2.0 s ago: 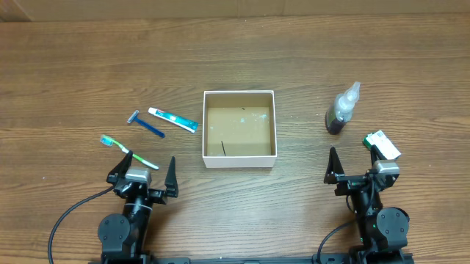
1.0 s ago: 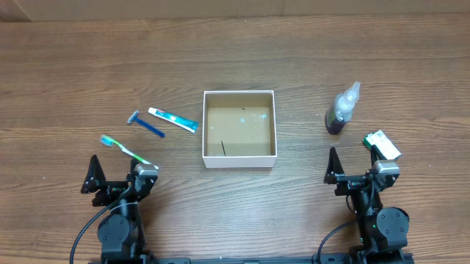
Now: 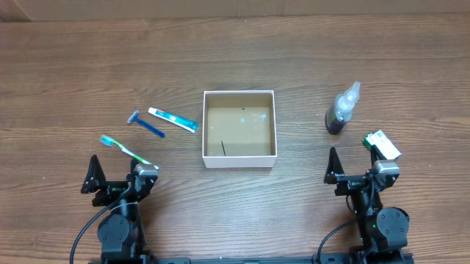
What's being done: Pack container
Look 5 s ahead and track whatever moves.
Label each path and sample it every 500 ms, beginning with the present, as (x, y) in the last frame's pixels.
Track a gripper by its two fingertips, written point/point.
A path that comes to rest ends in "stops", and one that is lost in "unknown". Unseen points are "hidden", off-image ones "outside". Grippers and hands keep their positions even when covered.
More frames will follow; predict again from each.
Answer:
robot's left gripper: (95, 157)/(133, 160) (95, 157)/(133, 160) (95, 157)/(132, 160) (107, 155)/(149, 157) (119, 161)/(155, 154) (112, 159)/(150, 147) (116, 152)/(155, 137) (109, 138)/(151, 122) stops
robot's right gripper: (333, 150)/(371, 147) (333, 150)/(371, 147) (333, 150)/(371, 147) (333, 150)/(371, 147) (328, 153)/(363, 153) (332, 122)/(371, 126) (347, 94)/(388, 104) (357, 84)/(393, 99) (346, 92)/(381, 104) (340, 92)/(364, 99) (347, 95)/(358, 98)

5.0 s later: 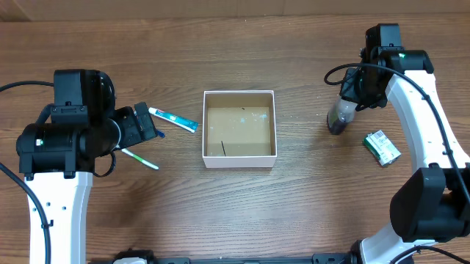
clear pump bottle with dark liquid: (343, 110) (343, 110) (304, 106) (265, 103) (260, 110) stops
robot's right gripper: (347, 95)/(358, 98) (347, 94)/(358, 97) (322, 73)/(335, 74) (258, 79)/(271, 78) (249, 93)/(260, 94) (251, 96)/(261, 97) (246, 96)/(267, 97) (272, 70)/(306, 76) (409, 75)/(427, 112) (400, 97)/(391, 131) (397, 114)/(386, 145)

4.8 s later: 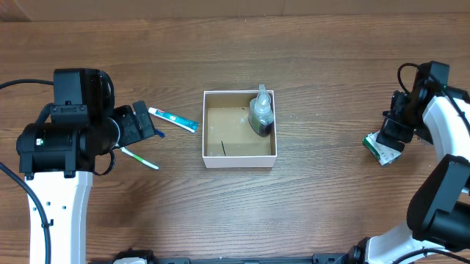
green and white soap packet: (382, 148) (382, 148) (385, 145) (387, 144) (387, 144) (387, 144) (387, 144) (385, 143) (384, 142) (373, 100) (292, 85)
robot's right gripper: (393, 111)/(382, 142) (397, 118)/(385, 148) (397, 113)/(389, 143) (405, 107)/(410, 143) (394, 121)/(429, 138) (373, 140)/(408, 143) (365, 142)/(396, 144) (369, 144)/(392, 145) (372, 142)/(388, 144) (381, 107)/(398, 110) (260, 89)/(278, 82)

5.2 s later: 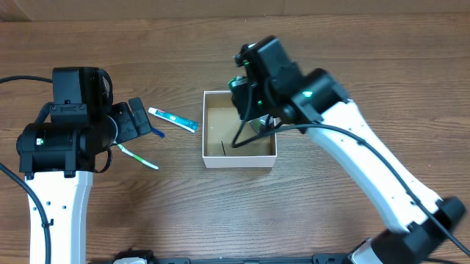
green and white soap packet: (242, 93) (233, 114) (227, 116) stops
small toothpaste tube: (173, 120) (173, 120) (173, 120) (173, 120) (173, 120) (173, 120) (173, 120) (173, 120) (173, 120) (172, 121) (201, 123)
robot's left gripper: (100, 131)/(143, 115) (100, 131)/(143, 115) (101, 131)/(143, 115) (100, 131)/(143, 115) (101, 135)/(143, 119) (149, 120)/(185, 101) (159, 123)/(186, 102) (162, 131)/(187, 111) (161, 130)/(184, 113) (172, 121)/(173, 121) (169, 91)/(170, 90)
robot's right gripper: (235, 102)/(253, 96) (224, 118)/(240, 114) (219, 117)/(240, 111) (209, 89)/(245, 78) (355, 72)/(390, 90) (351, 138)/(388, 155) stops

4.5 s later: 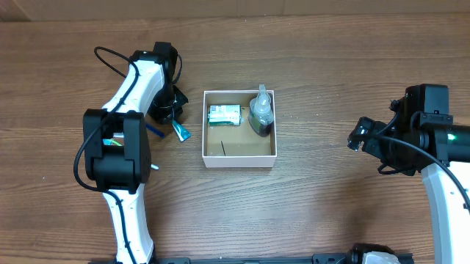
small toothpaste tube: (172, 121) (201, 123) (230, 125) (241, 128) (242, 147) (242, 153) stops
robot's left gripper: (172, 121)/(173, 121) (169, 91)/(170, 90) (251, 107)/(252, 108) (239, 125)/(239, 126) (233, 123)/(239, 134) (98, 113)/(128, 104) (126, 139)/(149, 122) (142, 137)/(166, 122) (152, 138)/(155, 136) (150, 94)/(152, 93) (224, 130)/(225, 130)

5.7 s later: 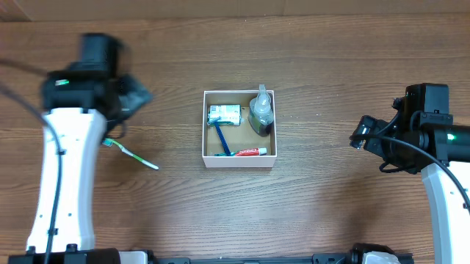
green and white toothbrush: (128, 152) (128, 152) (128, 152) (127, 148) (168, 127) (227, 115) (223, 128) stops
robot's left gripper: (110, 129)/(141, 100) (111, 169)/(133, 142) (119, 165)/(139, 144) (130, 158)/(131, 158) (165, 84)/(165, 84) (230, 118)/(230, 118) (186, 90)/(204, 87) (108, 91)/(149, 77) (101, 172)/(143, 160) (106, 190)/(147, 178) (106, 190)/(147, 178)
robot's right gripper: (354, 137)/(391, 153) (354, 137)/(391, 153) (354, 137)/(391, 153) (354, 137)/(391, 153) (354, 137)/(391, 153) (354, 137)/(391, 153) (345, 111)/(383, 121) (328, 89)/(367, 92) (343, 143)/(382, 149) (348, 161)/(389, 166) (349, 144)/(388, 146)

